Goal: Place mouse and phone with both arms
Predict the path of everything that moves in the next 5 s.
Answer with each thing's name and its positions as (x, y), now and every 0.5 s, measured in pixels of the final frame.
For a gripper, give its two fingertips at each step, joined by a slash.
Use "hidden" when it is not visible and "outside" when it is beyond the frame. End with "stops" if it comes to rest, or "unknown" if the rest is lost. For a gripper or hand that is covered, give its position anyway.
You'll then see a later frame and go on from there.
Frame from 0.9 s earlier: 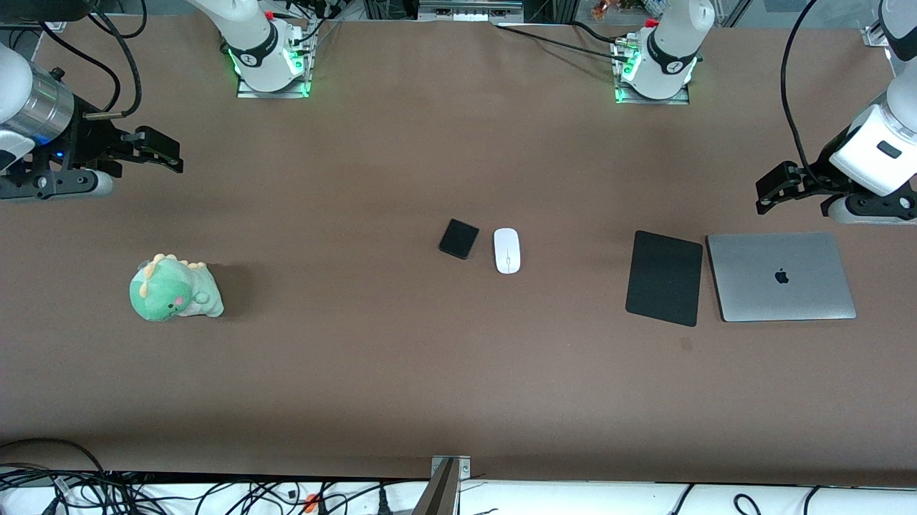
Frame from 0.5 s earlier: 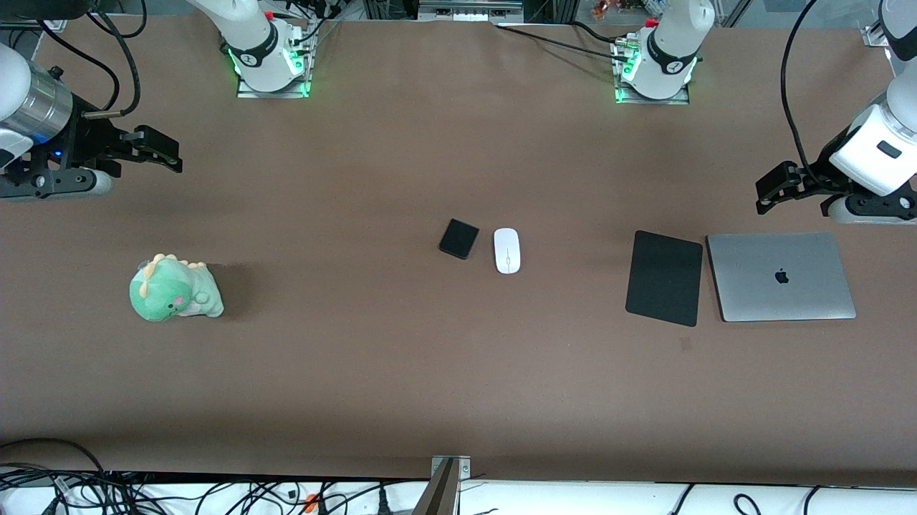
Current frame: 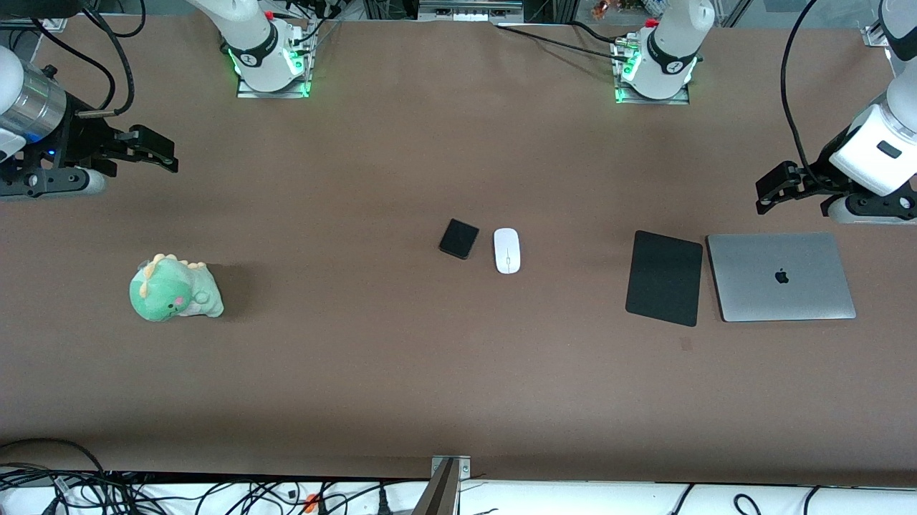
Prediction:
robot's left gripper: (760, 208)/(819, 210) (759, 208)/(818, 210) (757, 208)/(816, 210) (757, 208)/(816, 210) (758, 208)/(817, 210) (749, 208)/(807, 211) (643, 227)/(693, 236) (550, 250)/(594, 252) (498, 257)/(536, 258) (489, 247)/(525, 249) (496, 251)/(519, 251)

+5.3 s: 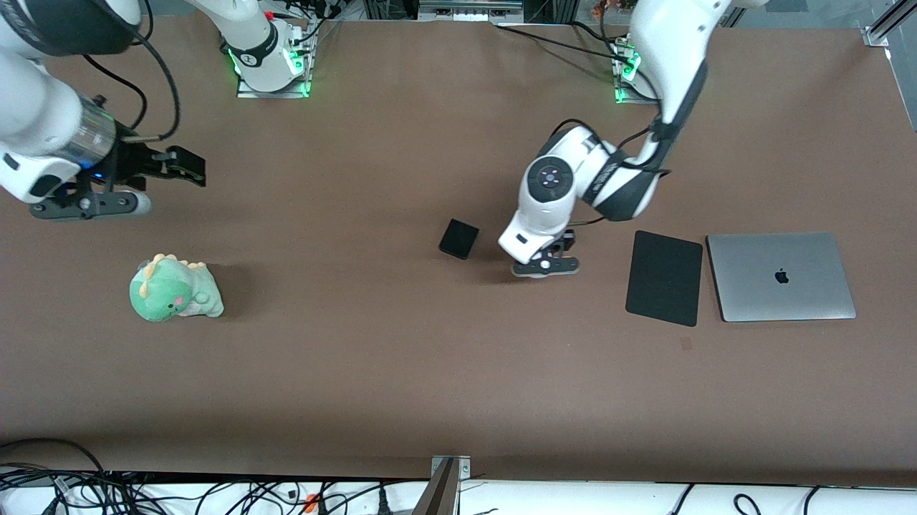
small black folded phone: (458, 239) (458, 239) (458, 239) (458, 239) (458, 239) (458, 239) (458, 239) (425, 246) (336, 267) (279, 278) (269, 278)
robot's left gripper: (520, 252)/(544, 251) (623, 266)/(652, 269) (680, 275)/(707, 283) (660, 274)/(683, 282) (657, 274)/(695, 287) (688, 266)/(733, 281) (712, 241)/(764, 258) (720, 229)/(776, 244) (723, 228)/(779, 242) (734, 228)/(792, 241) (740, 226)/(799, 239)
robot's right gripper: (144, 184)/(198, 180) (232, 201)/(282, 204) (359, 216)/(400, 226) (429, 228)/(462, 241) (441, 227)/(474, 240) (444, 226)/(476, 239) (445, 228)/(474, 240) (413, 240)/(442, 247) (306, 263)/(339, 264) (250, 278)/(281, 276) (249, 277)/(281, 275)

